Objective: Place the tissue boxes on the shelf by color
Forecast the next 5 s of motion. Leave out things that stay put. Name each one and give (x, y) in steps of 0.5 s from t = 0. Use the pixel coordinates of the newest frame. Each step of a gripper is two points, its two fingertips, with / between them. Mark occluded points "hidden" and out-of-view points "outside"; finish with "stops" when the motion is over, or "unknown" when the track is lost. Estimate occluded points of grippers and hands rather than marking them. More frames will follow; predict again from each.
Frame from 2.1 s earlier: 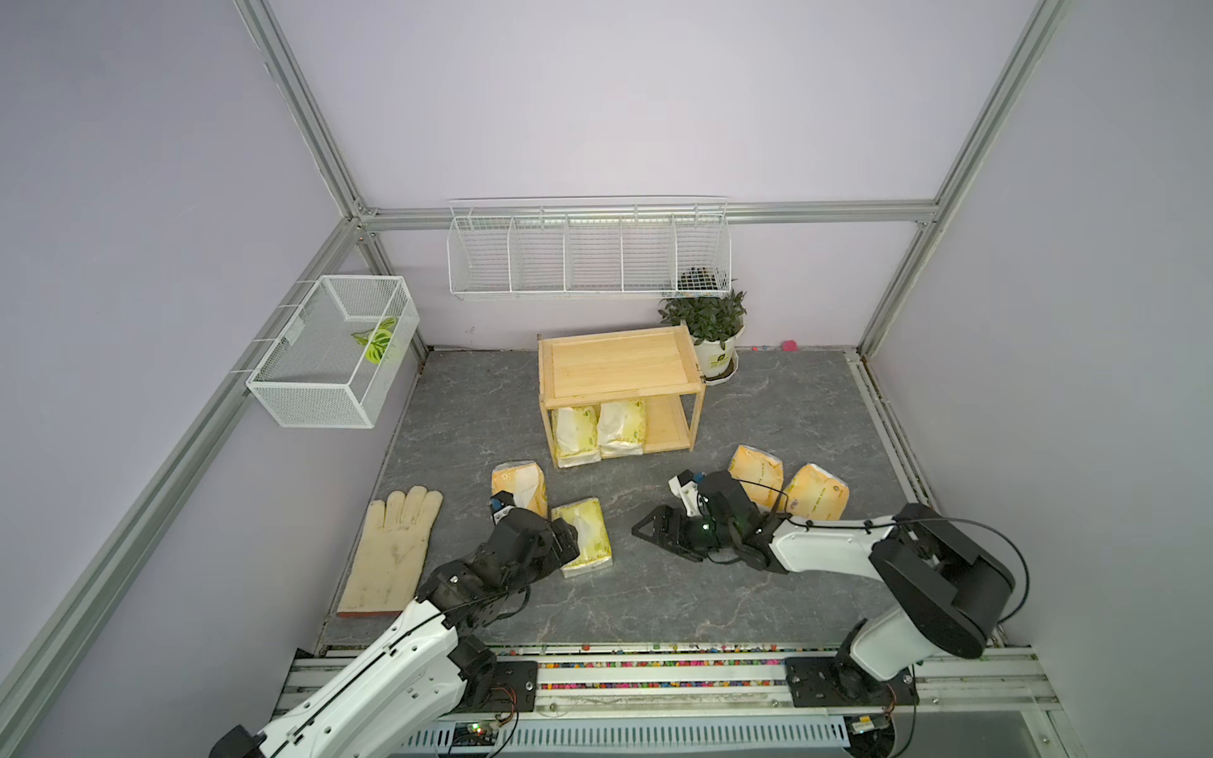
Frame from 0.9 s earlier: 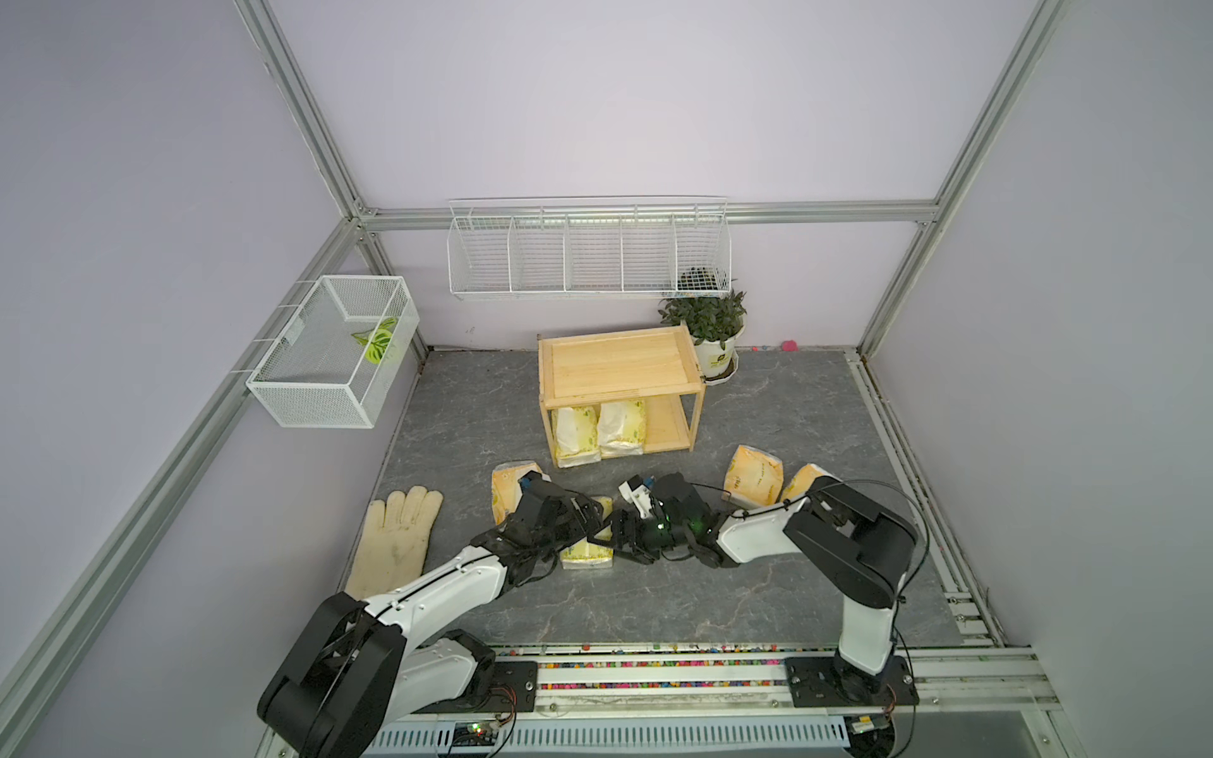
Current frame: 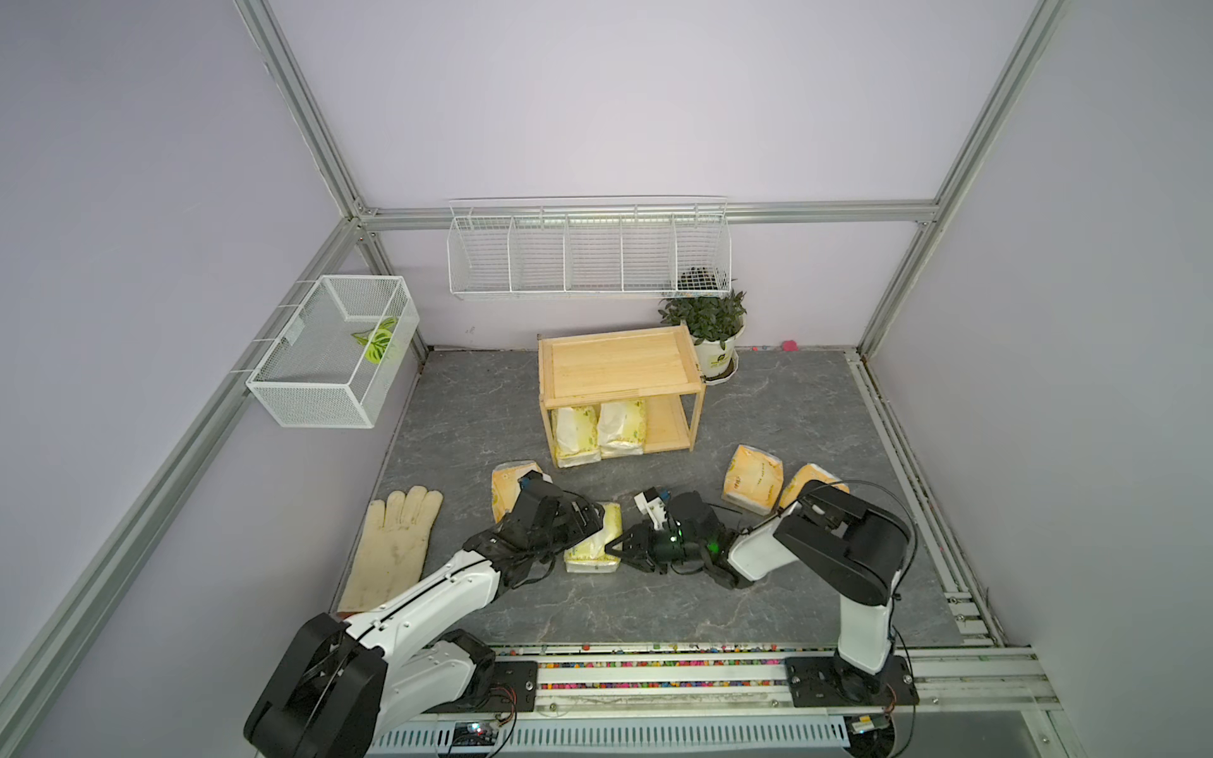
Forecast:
yellow tissue pack: (593, 536) (639, 495) (671, 457) (677, 442) (672, 429) (669, 423) (667, 419) (665, 414) (665, 420) (669, 407) (670, 405)
robot's left gripper: (565, 534)/(602, 510) (551, 472)/(593, 451) stops
robot's right gripper: (605, 549)/(610, 554) (649, 512)/(653, 516) (680, 474)/(686, 477) (682, 458)/(689, 461) (676, 446)/(682, 449) (671, 437)/(678, 439) (668, 431)/(679, 434) (670, 426)/(681, 426) (672, 431)/(683, 432) (677, 420)/(685, 423) (668, 411)/(688, 420)

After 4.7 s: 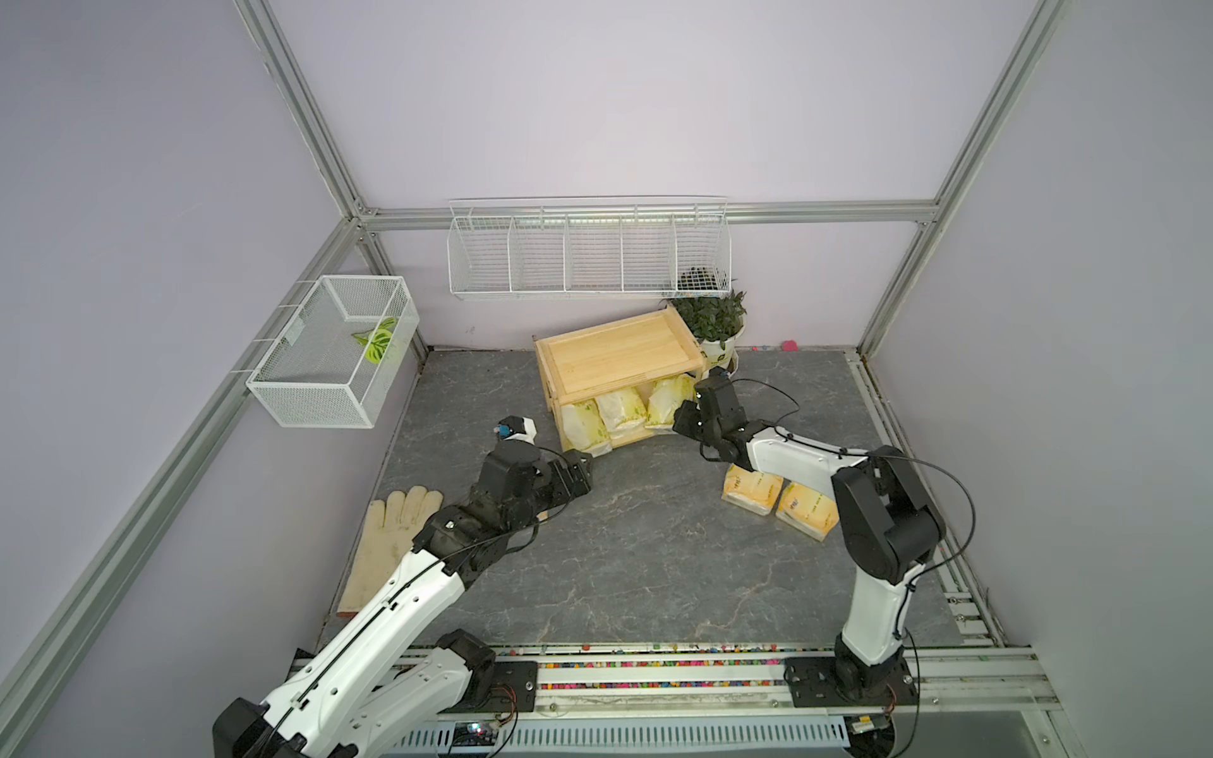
yellow tissue pack: (671, 402) (670, 407) (669, 409) (669, 409) (669, 410) (665, 415) (653, 432) (644, 447) stops
wooden shelf: (620, 381) (619, 380) (618, 379) (618, 379) (618, 379) (614, 382) (606, 391) (597, 400) stops
yellow tissue pack: (584, 426) (584, 426) (584, 426) (584, 426) (583, 426) (578, 428) (563, 433) stops
yellow tissue pack: (620, 407) (619, 406) (618, 406) (618, 406) (618, 406) (616, 409) (607, 419) (599, 428) stops
robot's left gripper: (547, 477)/(591, 459) (548, 477)/(592, 460) (548, 477)/(592, 460) (547, 462)/(593, 446) (549, 458)/(595, 442) (549, 459)/(596, 442) (549, 458)/(595, 442) (551, 461)/(596, 446) (586, 518)/(632, 506) (593, 512)/(638, 492) (601, 509)/(643, 485)
robot's right gripper: (676, 413)/(684, 416) (666, 410)/(689, 421) (674, 413)/(703, 425) (726, 375)/(744, 395) (695, 364)/(706, 384) (691, 382)/(700, 400) (680, 398)/(690, 415) (694, 426)/(708, 442) (690, 441)/(708, 457) (679, 437)/(699, 453) (674, 428)/(694, 443)

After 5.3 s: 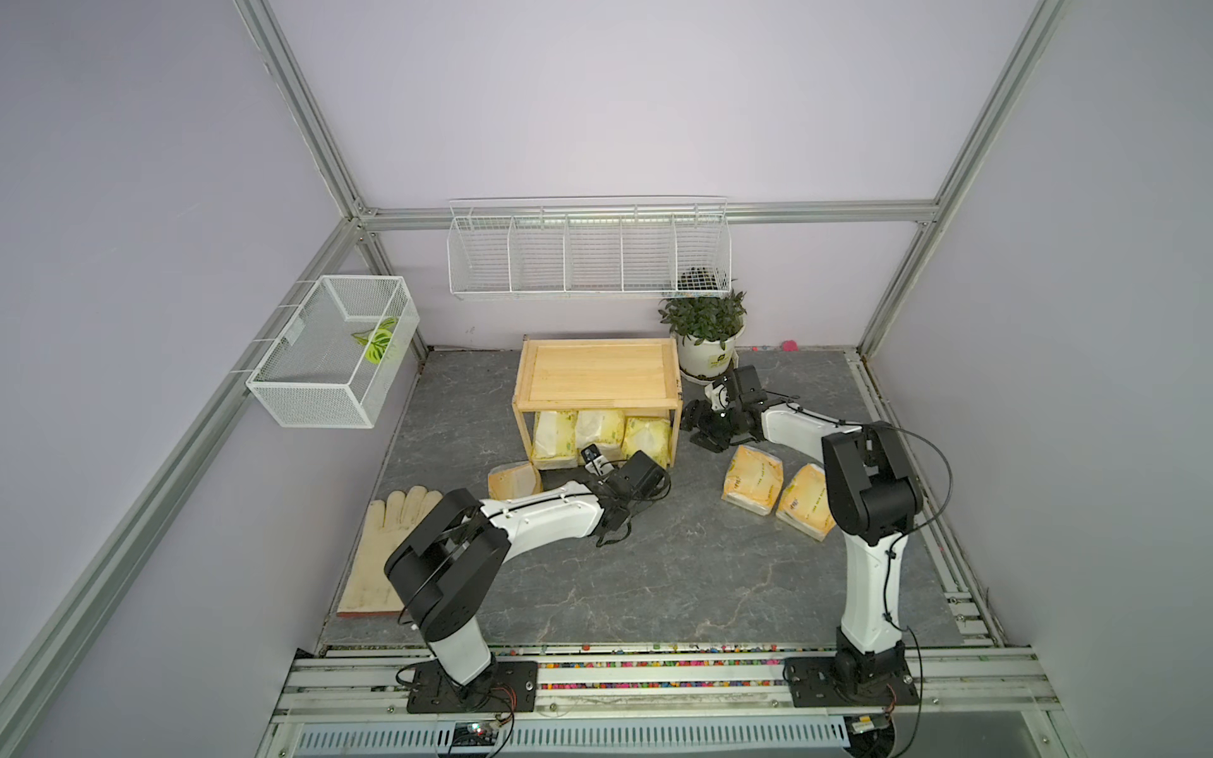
robot's left gripper: (605, 511)/(646, 486) (613, 498)/(653, 473) (612, 488)/(653, 466) (599, 473)/(646, 451) (541, 462)/(588, 435) (529, 465)/(576, 438) (535, 463)/(585, 443) (623, 476)/(673, 475) (645, 473)/(695, 473) (632, 465)/(683, 463) (620, 467)/(671, 464)
robot's right gripper: (671, 424)/(690, 439) (670, 417)/(689, 433) (698, 420)/(717, 438) (683, 469)/(706, 484) (649, 477)/(671, 494) (638, 452)/(658, 471) (655, 460)/(677, 479) (782, 476)/(807, 504) (819, 479)/(846, 513) (830, 486)/(856, 521) (800, 455)/(823, 485)

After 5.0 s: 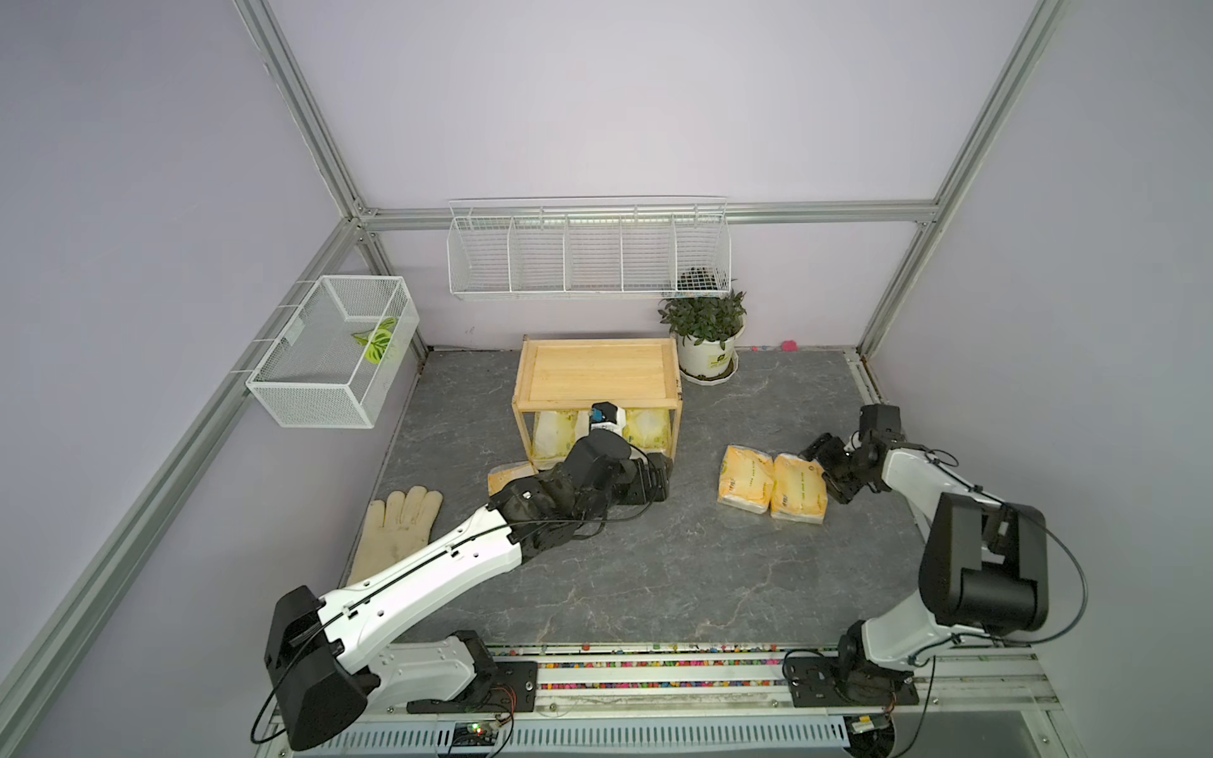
orange tissue pack: (747, 478) (735, 479) (735, 479) (726, 496) (712, 521) (712, 522) stops
robot's left gripper: (620, 467)/(671, 464) (612, 468)/(664, 465) (604, 466)/(656, 462) (603, 467)/(654, 463) (604, 477)/(655, 474) (635, 507)/(680, 510) (659, 521)/(700, 523) (672, 525)/(710, 524) stops
robot's right gripper: (800, 455)/(823, 485) (791, 419)/(819, 443) (726, 416)/(754, 433) (707, 448)/(735, 463) (682, 463)/(712, 476) (718, 486)/(750, 505) (729, 538)/(757, 567) (716, 521)/(738, 549) (707, 504)/(720, 533) (707, 508)/(717, 533) (710, 523)/(714, 534)

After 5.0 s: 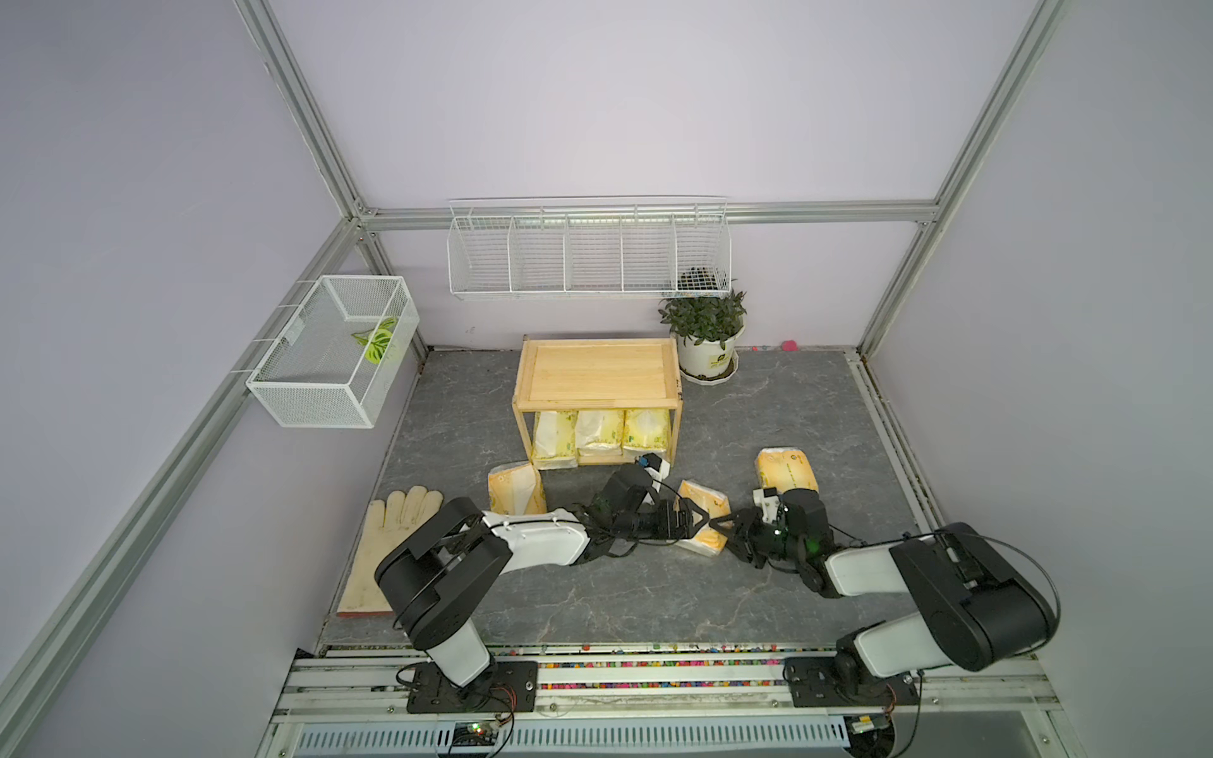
orange tissue pack: (703, 517) (700, 505) (681, 469) (619, 386) (565, 357) (555, 368) (557, 371) (557, 371) (550, 371) stops
robot's left gripper: (672, 521)/(709, 519) (648, 477)/(691, 476) (529, 402)/(578, 382) (472, 406)/(519, 375) (459, 393)/(507, 361) (461, 399)/(508, 368) (464, 401)/(511, 369) (465, 400)/(512, 369) (468, 407)/(515, 376) stops
robot's right gripper: (710, 523)/(714, 534) (713, 514)/(717, 521) (697, 482)/(702, 488) (635, 386)/(641, 393) (575, 353)/(582, 360) (566, 361)/(578, 372) (570, 360)/(595, 378) (570, 357)/(597, 374) (552, 361)/(578, 377) stops

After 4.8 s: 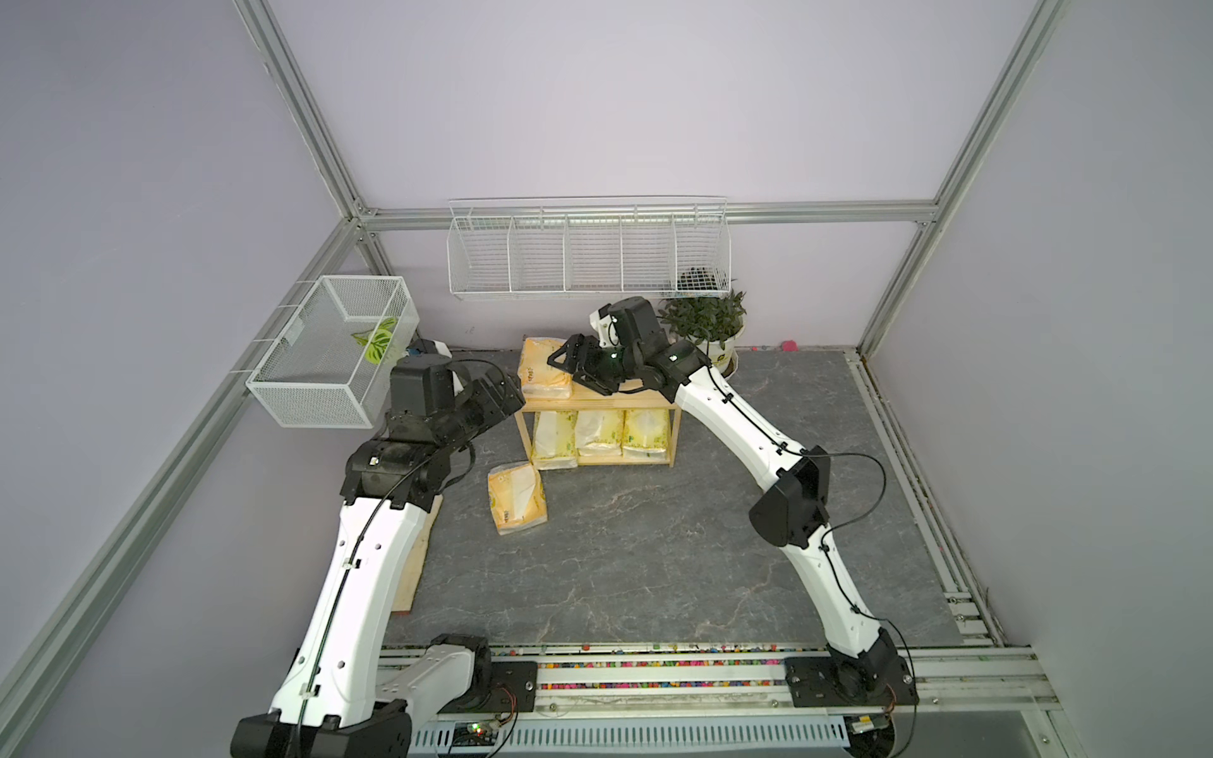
orange tissue pack: hidden hidden (788, 479) (788, 479) (788, 479) (787, 480) (780, 484) (749, 507) (724, 523) (709, 532) (703, 536)
robot's left gripper: (472, 408)/(518, 378) (475, 408)/(520, 378) (465, 457)/(509, 423) (545, 472)/(594, 458) (626, 474)/(678, 470) (635, 477)/(687, 473) (637, 477)/(688, 474) (627, 491)/(678, 488) (616, 521)/(664, 515) (634, 539)/(677, 527) (652, 543)/(692, 527)
robot's right gripper: (550, 360)/(575, 376) (549, 358)/(573, 374) (568, 339)/(595, 351) (732, 369)/(756, 386) (846, 414)/(869, 445) (815, 435)/(838, 464) (778, 444)/(804, 466) (740, 472)/(769, 489) (688, 488)/(717, 504) (715, 478)/(742, 498) (715, 512)/(741, 531)

